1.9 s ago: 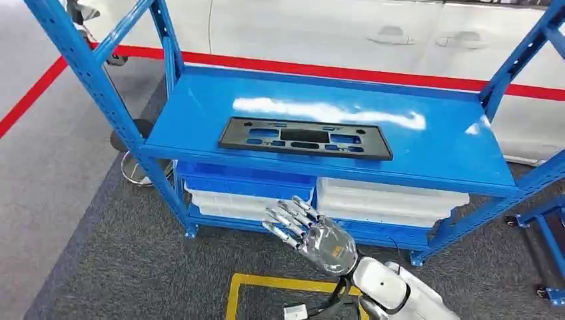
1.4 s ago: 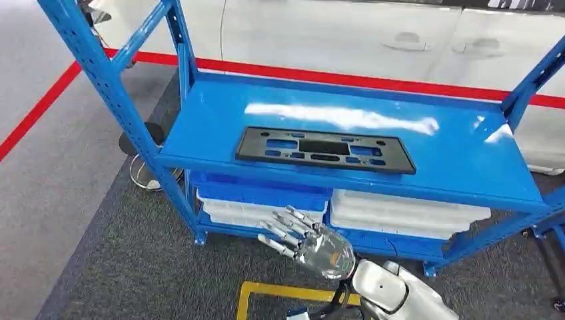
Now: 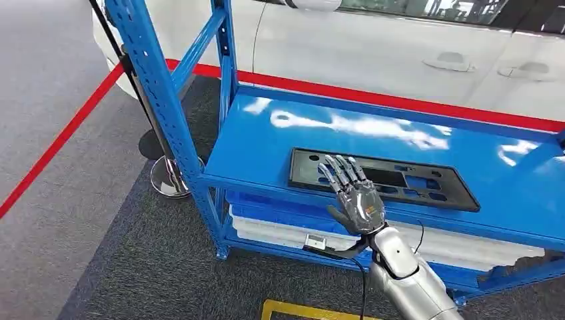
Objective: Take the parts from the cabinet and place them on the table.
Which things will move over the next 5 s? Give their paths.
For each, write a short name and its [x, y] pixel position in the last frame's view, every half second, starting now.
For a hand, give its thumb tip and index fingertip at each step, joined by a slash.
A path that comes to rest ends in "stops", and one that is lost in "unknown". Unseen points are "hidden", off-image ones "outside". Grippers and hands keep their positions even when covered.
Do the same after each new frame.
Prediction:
black license plate holder: [382, 179] [368, 179] [382, 179] [371, 183] [374, 189] [374, 183] [372, 175] [355, 173] [361, 172] [350, 170] [353, 169]
right robot hand: [328, 208]/[320, 165] [331, 211]/[322, 168] [328, 213]/[320, 170] [332, 212]/[324, 167] [334, 207]/[326, 160] [339, 198]/[329, 152] [345, 188]/[333, 143] [352, 185]/[341, 145] [355, 183]/[346, 144] [353, 180]/[347, 152] [355, 180]/[354, 161]

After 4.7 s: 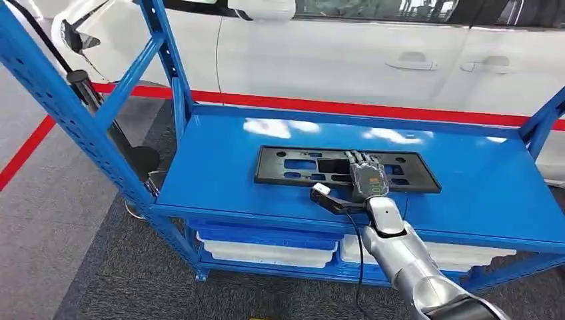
black license plate holder: [345, 169] [358, 169] [355, 171] [332, 163] [375, 130] [380, 140] [375, 161] [371, 181] [384, 225] [375, 263] [349, 270]
right robot hand: [352, 179]/[348, 155] [358, 181]/[358, 165] [356, 182]/[355, 165] [358, 187]/[357, 167] [351, 191]/[372, 177] [345, 207]/[371, 196] [340, 227]/[367, 218] [335, 247]/[362, 239] [335, 280]/[364, 274] [334, 316]/[366, 305] outside

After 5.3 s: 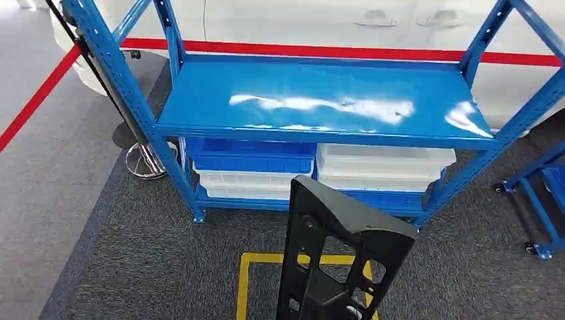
black license plate holder: [334, 274] [337, 276] [340, 279] [343, 281] [354, 278] [364, 276] [375, 276] [386, 276] [388, 276] [383, 276] [379, 276]
robot's right hand: outside outside outside outside outside outside outside [400, 318] stops

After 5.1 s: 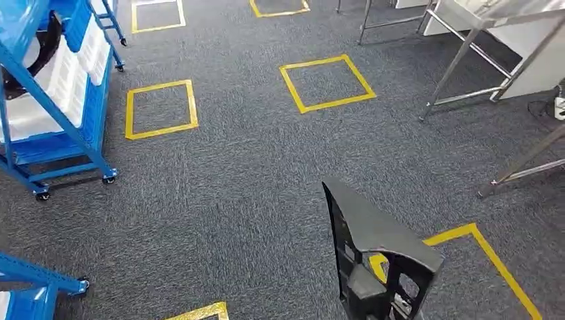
black license plate holder: [378, 276] [373, 278] [368, 279] [365, 281] [363, 280] [360, 280] [355, 278] [348, 276] [348, 276] [342, 273] [332, 263]
right robot hand: outside outside outside outside outside outside [360, 316]/[384, 302] [353, 316]/[375, 301] [354, 316]/[374, 301] [350, 311]/[367, 295] [344, 302]/[355, 281]

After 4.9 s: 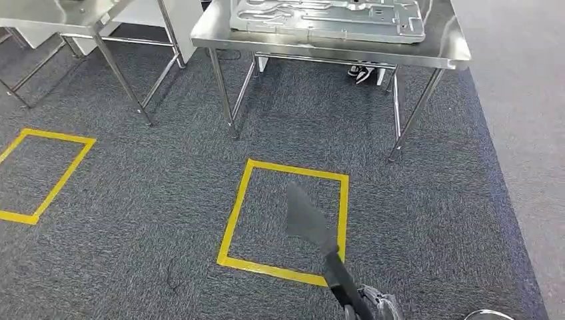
black license plate holder: [338, 270] [336, 199] [329, 163] [321, 146] [331, 130] [335, 129] [344, 125] [348, 129] [348, 123] [344, 115] [333, 122]
right robot hand: [348, 308]/[362, 291] [350, 235]/[360, 217] [344, 191]/[347, 173] [336, 165]/[329, 145] [342, 146]/[336, 127] [344, 145]/[338, 125] [354, 142]/[349, 122] [358, 146]/[353, 127] [360, 142]/[355, 122] [355, 132]/[349, 112] [341, 137]/[334, 119]

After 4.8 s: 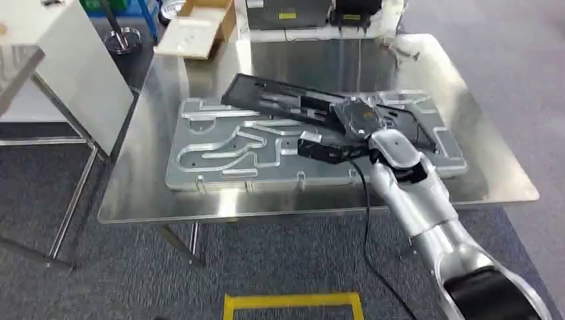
black license plate holder: [328, 110] [342, 146] [340, 151] [347, 152] [353, 148] [356, 141] [367, 122] [372, 102] [367, 84] [362, 68] [364, 61]
right robot hand: [340, 126]/[333, 108] [343, 159]/[335, 142] [342, 165]/[335, 149] [340, 165]/[330, 141] [339, 165]/[327, 139] [339, 165]/[327, 140] [336, 166]/[323, 141] [336, 176]/[322, 155] [333, 185]/[317, 165] [335, 214]/[320, 188] [336, 247]/[323, 214]
left robot hand: outside [217, 277]/[204, 272] [222, 272]/[207, 269] [219, 273]/[205, 269] [217, 273]/[203, 270] [215, 274]/[201, 270] [214, 275]/[200, 271] [212, 274]/[198, 271] [210, 275]/[196, 272] [202, 281]/[188, 278] [192, 286]/[177, 283]

